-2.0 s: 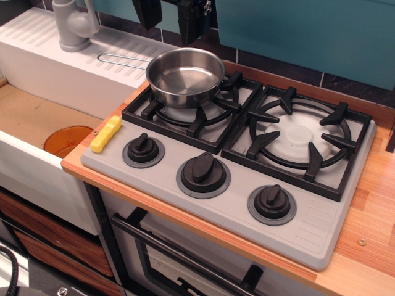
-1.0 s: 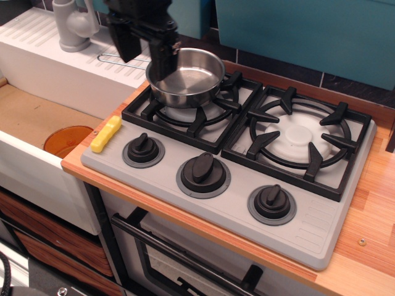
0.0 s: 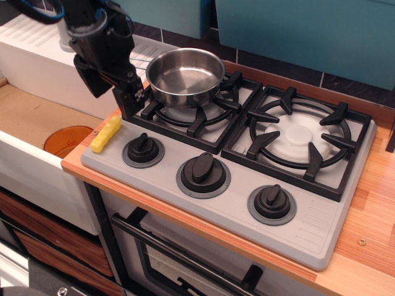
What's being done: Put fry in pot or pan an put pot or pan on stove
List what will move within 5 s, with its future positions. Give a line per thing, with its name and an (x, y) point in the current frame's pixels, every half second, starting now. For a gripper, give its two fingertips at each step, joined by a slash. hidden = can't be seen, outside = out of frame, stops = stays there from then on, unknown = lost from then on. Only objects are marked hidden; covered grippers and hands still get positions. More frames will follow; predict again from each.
yellow toy fry: (106, 134) (106, 134) (106, 134) (106, 134) (106, 135) (103, 118) (99, 88) (134, 32) (178, 38) (184, 48) (189, 86)
black robot gripper: (99, 96)/(129, 118) (95, 108)/(124, 131) (91, 120)/(118, 144) (96, 127)/(115, 144) (101, 133)/(111, 143) (98, 116)/(108, 126) (95, 86)/(106, 94) (132, 31)/(142, 39) (171, 38)/(185, 44) (173, 41)/(187, 49) (162, 40)/(186, 51)

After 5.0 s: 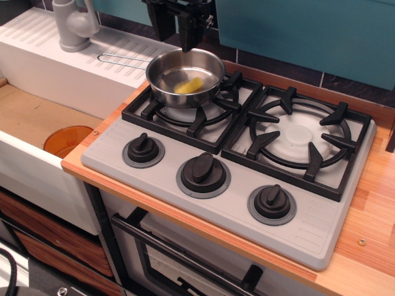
yellow toy fry: (189, 86) (180, 84) (180, 84) (180, 84) (180, 84) (180, 84) (177, 88) (193, 66) (230, 60) (274, 96) (270, 131)
small steel pot with wire handle: (184, 78) (184, 78) (184, 78) (184, 78) (184, 78) (184, 78) (180, 82) (195, 61) (236, 54) (285, 90) (278, 126)
black robot gripper: (162, 40)/(186, 51) (162, 38)/(197, 53) (196, 41)/(238, 56) (191, 40)/(232, 55) (195, 87)/(233, 104) (195, 95)/(219, 107) (203, 101)/(215, 108) (225, 75)/(236, 81) (275, 70)/(288, 76) (322, 111)/(336, 119) (312, 144)/(325, 152)

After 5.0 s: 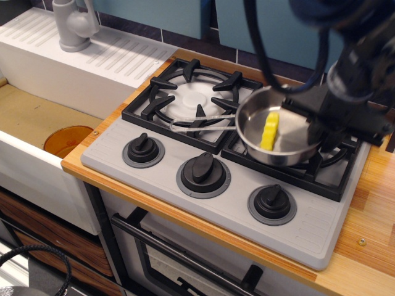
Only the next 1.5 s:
yellow toy fry: (270, 131) (270, 125) (264, 123) (264, 123)
black robot gripper: (312, 144)/(325, 152) (307, 137)/(328, 146) (286, 115)/(341, 133) (287, 93)/(342, 113)

